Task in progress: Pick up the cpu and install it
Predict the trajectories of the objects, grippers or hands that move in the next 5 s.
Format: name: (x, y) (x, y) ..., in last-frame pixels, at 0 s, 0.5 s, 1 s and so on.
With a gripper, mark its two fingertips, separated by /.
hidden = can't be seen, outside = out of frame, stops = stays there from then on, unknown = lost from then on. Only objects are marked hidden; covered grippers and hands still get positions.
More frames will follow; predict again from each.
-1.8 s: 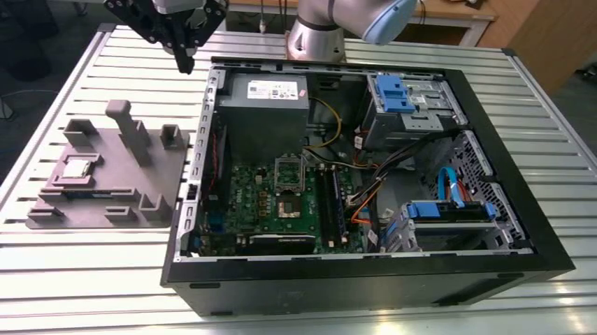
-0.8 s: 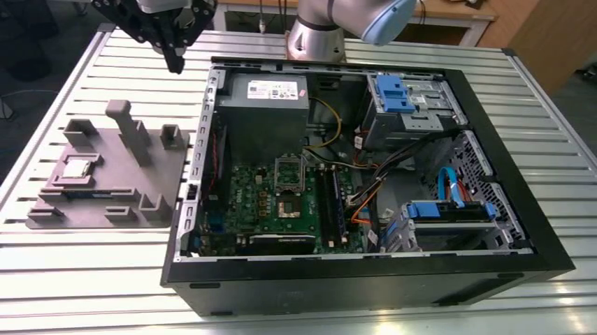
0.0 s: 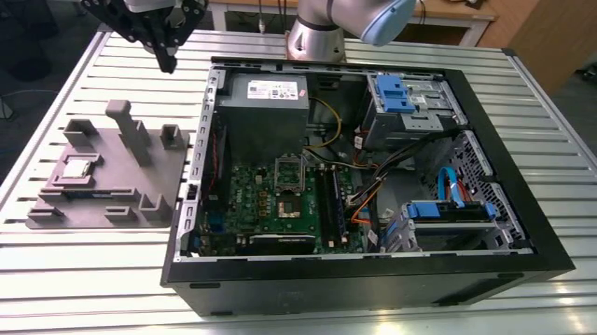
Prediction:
gripper: (173, 68)/(173, 68) (168, 68)/(168, 68) (163, 67)/(163, 67) (159, 67)/(158, 67) (154, 67)/(153, 67) (149, 67)/(148, 67) (144, 66)/(143, 66) (137, 66)/(137, 66) (132, 66)/(132, 66) (127, 66)/(127, 66) (122, 65)/(122, 65)

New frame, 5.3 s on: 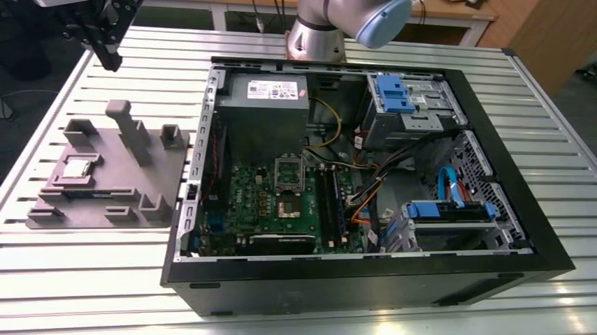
gripper: (119, 65)/(119, 65) (114, 65)/(114, 65) (109, 65)/(109, 65) (104, 65)/(104, 65) (99, 64)/(99, 64) (94, 64)/(94, 64) stops

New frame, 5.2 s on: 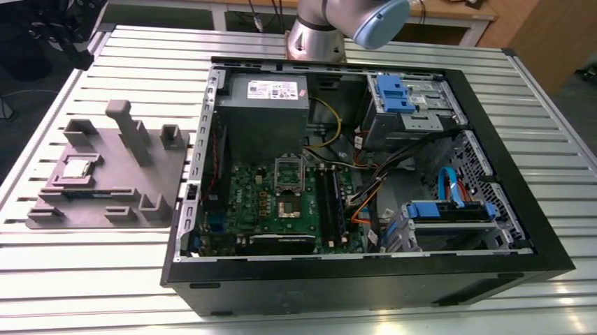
gripper: (90, 64)/(89, 64) (83, 64)/(83, 64) (77, 64)/(77, 64) (72, 64)/(71, 64) (71, 64)/(71, 64) (71, 64)/(71, 64) (70, 64)/(70, 64) (67, 65)/(67, 65) (60, 67)/(60, 67) (48, 67)/(48, 67) (39, 67)/(39, 67)

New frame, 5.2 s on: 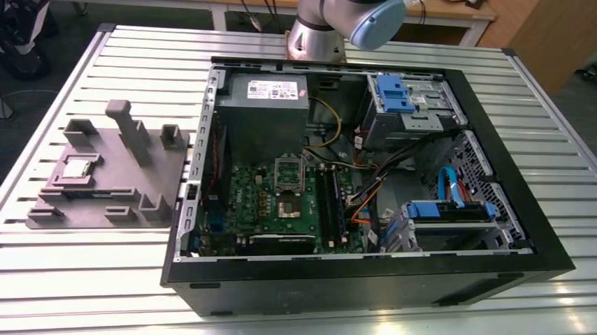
gripper: (39, 67)/(39, 67) (39, 67)/(39, 67) (35, 67)/(34, 67) (23, 67)/(23, 67) (14, 67)/(14, 67) (6, 67)/(6, 67) (5, 67)/(4, 67) (5, 67)/(4, 67) (5, 67)/(4, 67) (10, 67)/outside (10, 68)/outside

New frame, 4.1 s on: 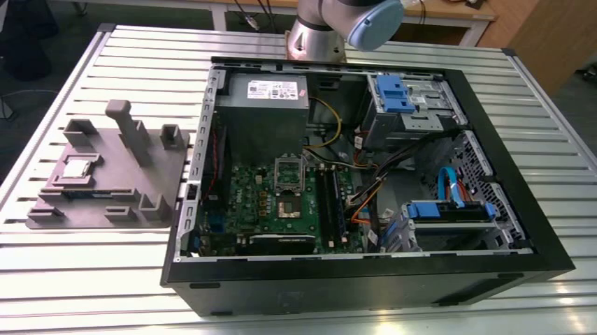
gripper: (5, 67)/(4, 67) (10, 68)/outside (10, 68)/outside (16, 67)/outside (18, 67)/outside (18, 67)/outside (18, 67)/outside (22, 66)/outside stops

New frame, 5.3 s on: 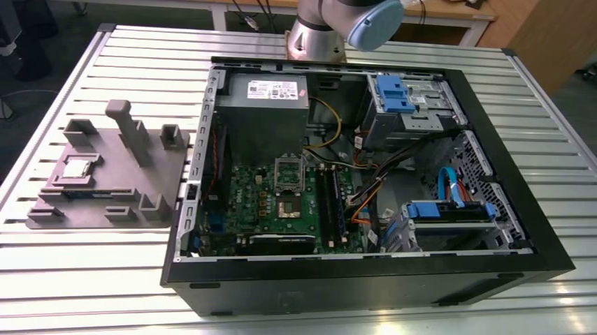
gripper: (23, 68)/outside (23, 68)/outside (24, 70)/outside (28, 75)/outside (32, 79)/outside (33, 80)/outside (33, 80)/outside (35, 83)/outside stops

